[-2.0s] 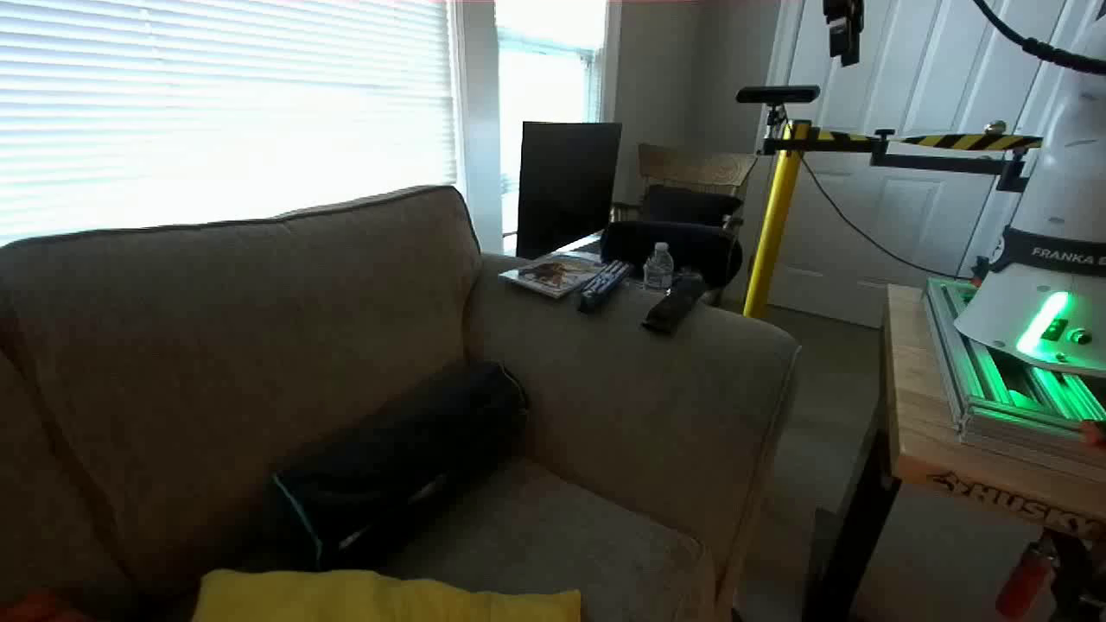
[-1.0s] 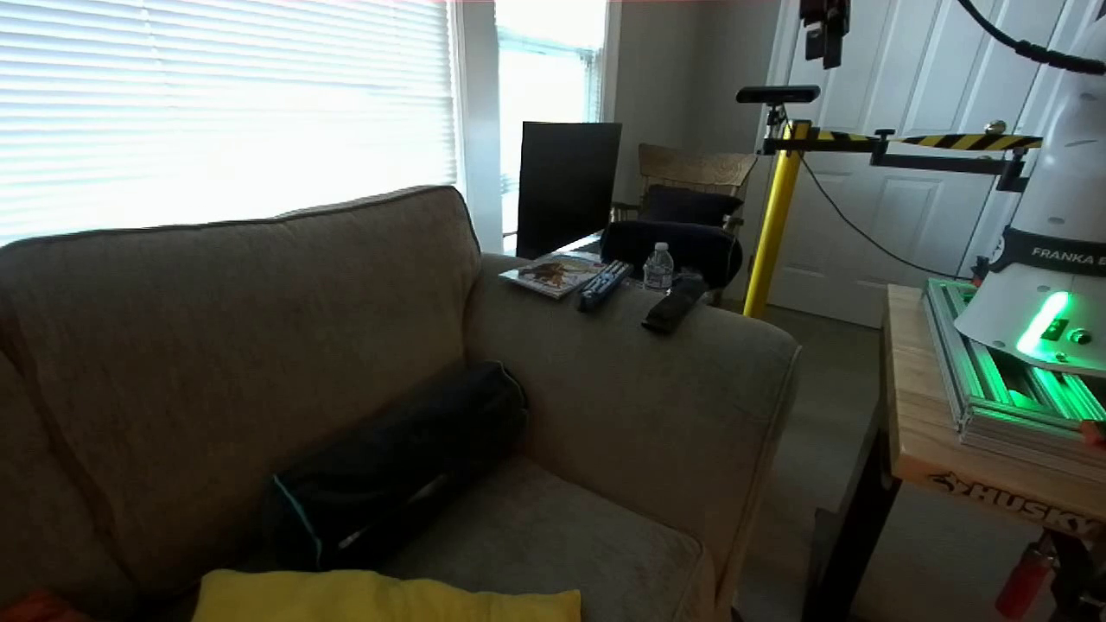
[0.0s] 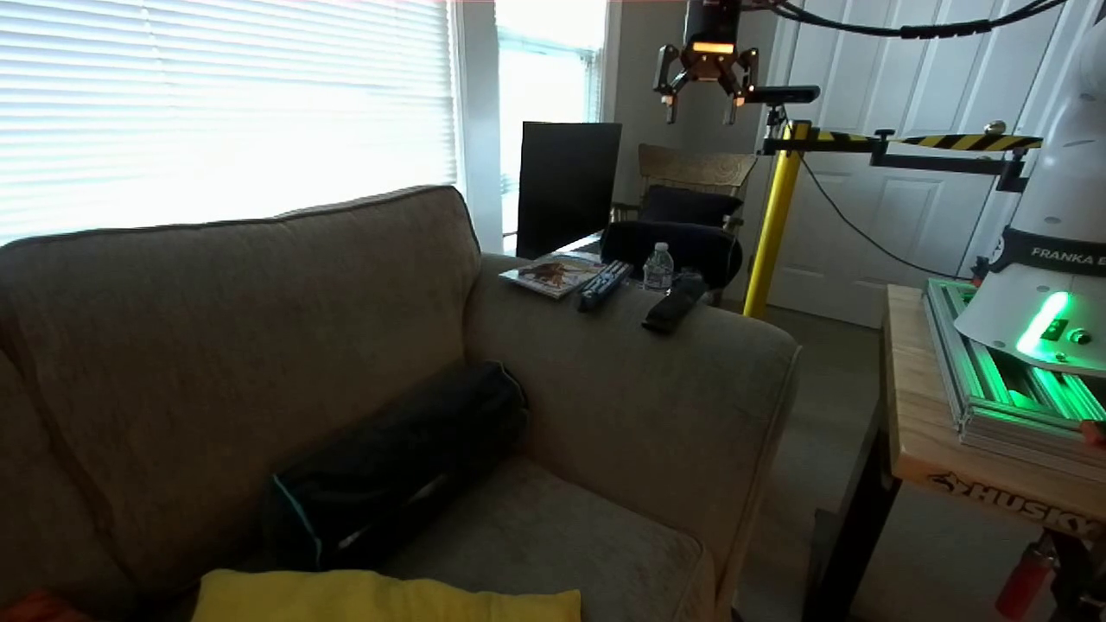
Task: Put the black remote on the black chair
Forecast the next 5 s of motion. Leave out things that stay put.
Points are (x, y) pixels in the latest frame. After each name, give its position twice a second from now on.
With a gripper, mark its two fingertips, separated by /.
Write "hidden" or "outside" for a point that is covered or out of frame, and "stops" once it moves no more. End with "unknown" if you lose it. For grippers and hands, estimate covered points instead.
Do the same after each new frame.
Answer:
gripper: (726, 123)/(673, 123) (721, 134)/(668, 135) (678, 176)/(627, 174) (627, 220)/(590, 210) (645, 238)/(607, 234) (653, 238)/(613, 238) (640, 245)/(601, 241) (625, 268)/(587, 259) (634, 281)/(595, 274) (627, 284)/(598, 279) (625, 285)/(601, 280)

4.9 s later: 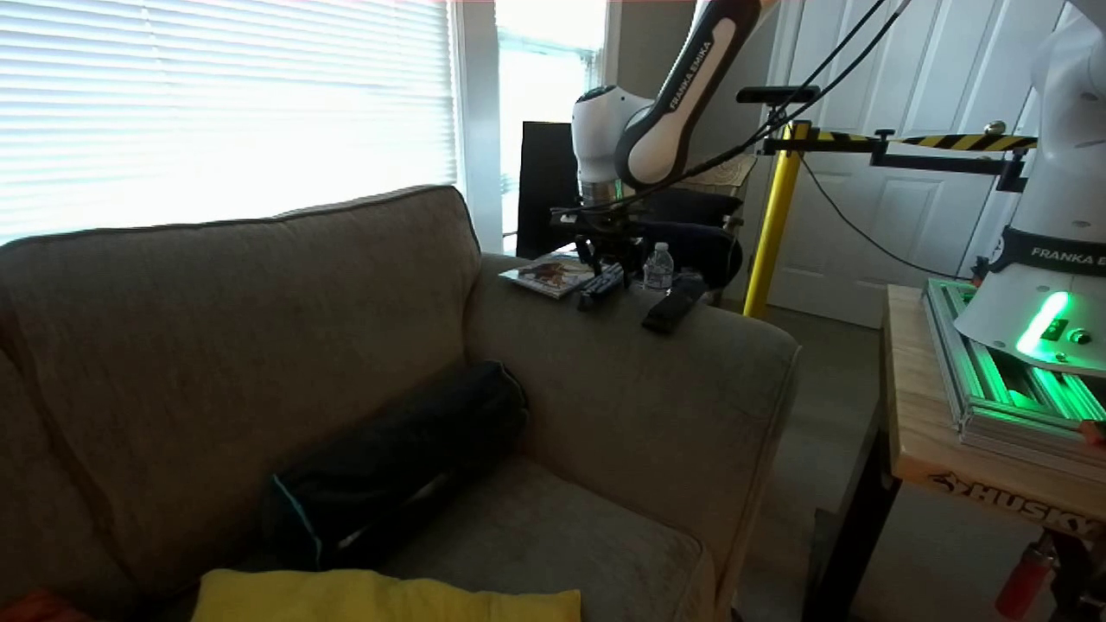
black remote with light buttons: (601, 285) (598, 272) (611, 243) (618, 221) (625, 213) (635, 205) (640, 204) (641, 207) (638, 217) (635, 228) (630, 240)
gripper: (626, 284)/(599, 280) (624, 272)/(604, 267) (634, 249)/(617, 246) (637, 225)/(624, 224) (639, 219)/(631, 218) (643, 212)/(642, 211) (648, 209)/(649, 209) (647, 210)/(649, 210) (643, 224)/(648, 222) (636, 235)/(643, 232) (632, 248)/(638, 243)

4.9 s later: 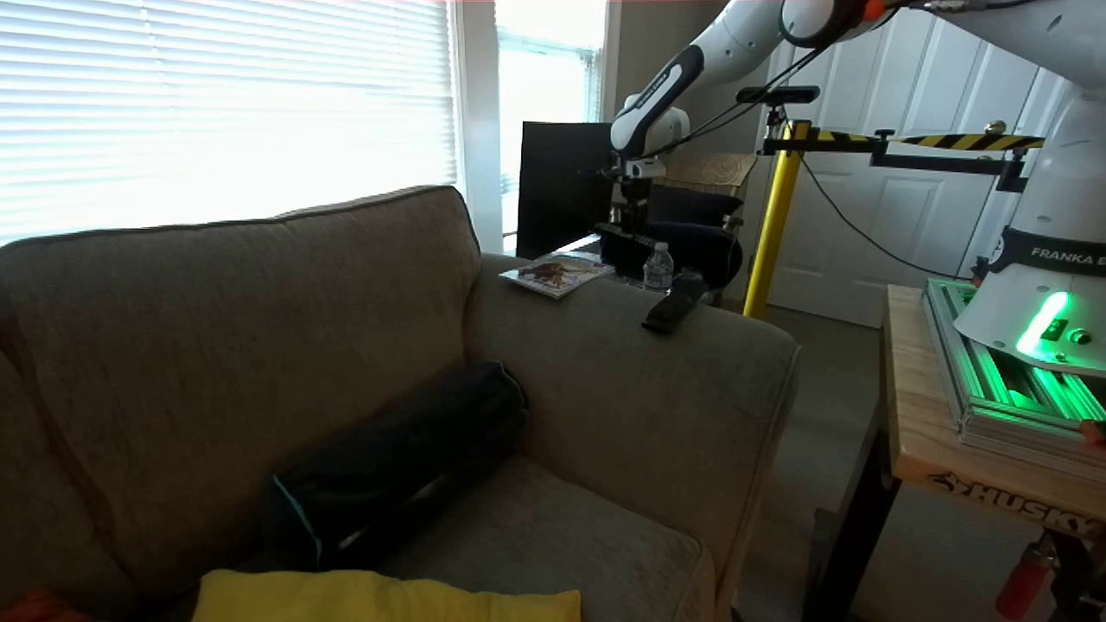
black remote with light buttons: (631, 238) (628, 251) (626, 256) (624, 268) (622, 283) hidden hidden hidden hidden hidden hidden
gripper: (631, 246)/(638, 241) (636, 260)/(640, 254) (637, 264)/(641, 259) (637, 281)/(640, 275) (633, 296)/(635, 290) (632, 301)/(634, 293) (633, 304)/(636, 296) (634, 304)/(637, 294) (632, 298)/(636, 285) (624, 278)/(628, 265) (619, 263)/(625, 250)

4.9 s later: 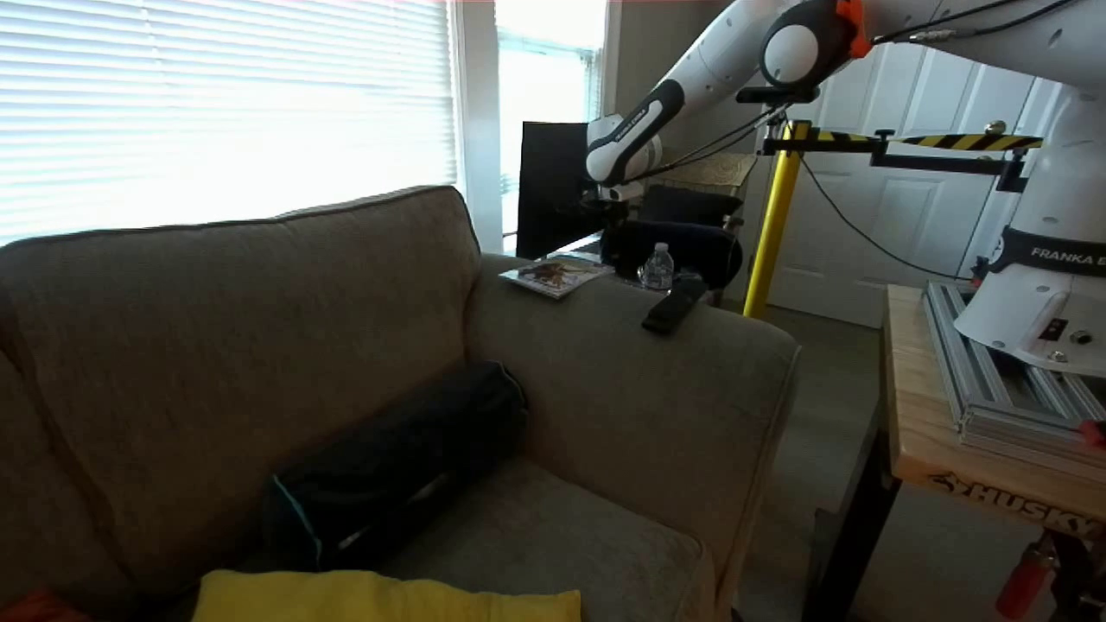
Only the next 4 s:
gripper: (619, 264)/(624, 251) (620, 261)/(626, 248) (609, 242)/(615, 227) (609, 238)/(607, 222) (625, 235)/(607, 220) (652, 224)/(624, 210) (644, 237)/(609, 224) (647, 269)/(606, 256) (651, 273)/(609, 260)

